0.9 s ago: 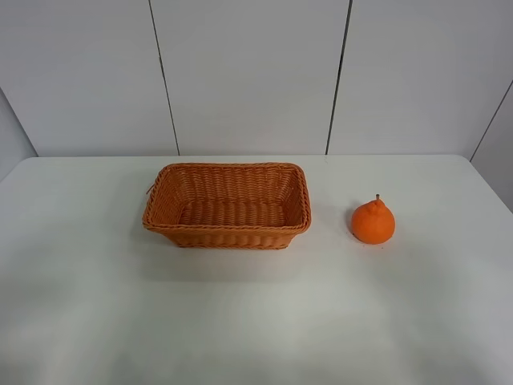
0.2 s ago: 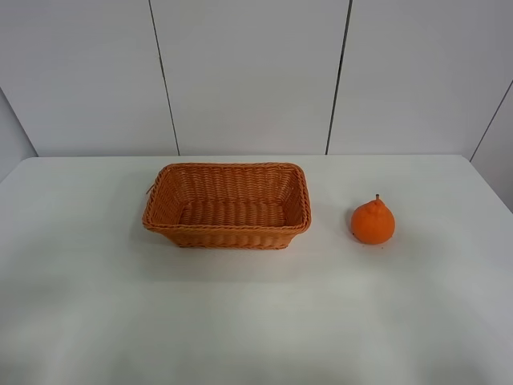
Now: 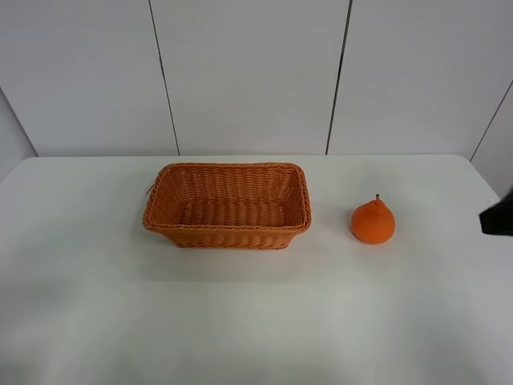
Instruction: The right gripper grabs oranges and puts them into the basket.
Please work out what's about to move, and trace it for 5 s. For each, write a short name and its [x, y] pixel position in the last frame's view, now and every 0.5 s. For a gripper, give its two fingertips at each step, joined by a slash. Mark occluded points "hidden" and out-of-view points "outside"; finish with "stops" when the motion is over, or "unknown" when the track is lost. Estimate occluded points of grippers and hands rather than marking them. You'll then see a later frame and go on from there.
orange with stem: [373, 221] [373, 221] [373, 221] [373, 221] [376, 219] [381, 185] [352, 135] [254, 152] [237, 189] [233, 208] [232, 208]
black right gripper: outside [403, 182]/[464, 180] [372, 196]/[423, 192] [361, 215]/[405, 210] [362, 222]/[394, 215] [374, 185]/[397, 175] [345, 136]/[369, 124] [247, 152]/[268, 140] [227, 192]/[251, 180] [214, 193]/[255, 172] [256, 137]/[301, 122]

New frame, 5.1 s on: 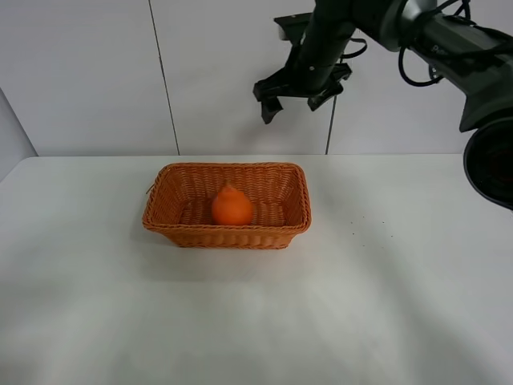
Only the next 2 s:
black right gripper: [267, 123]/[313, 110] [366, 108]/[414, 104] [380, 107]/[430, 103] outside outside

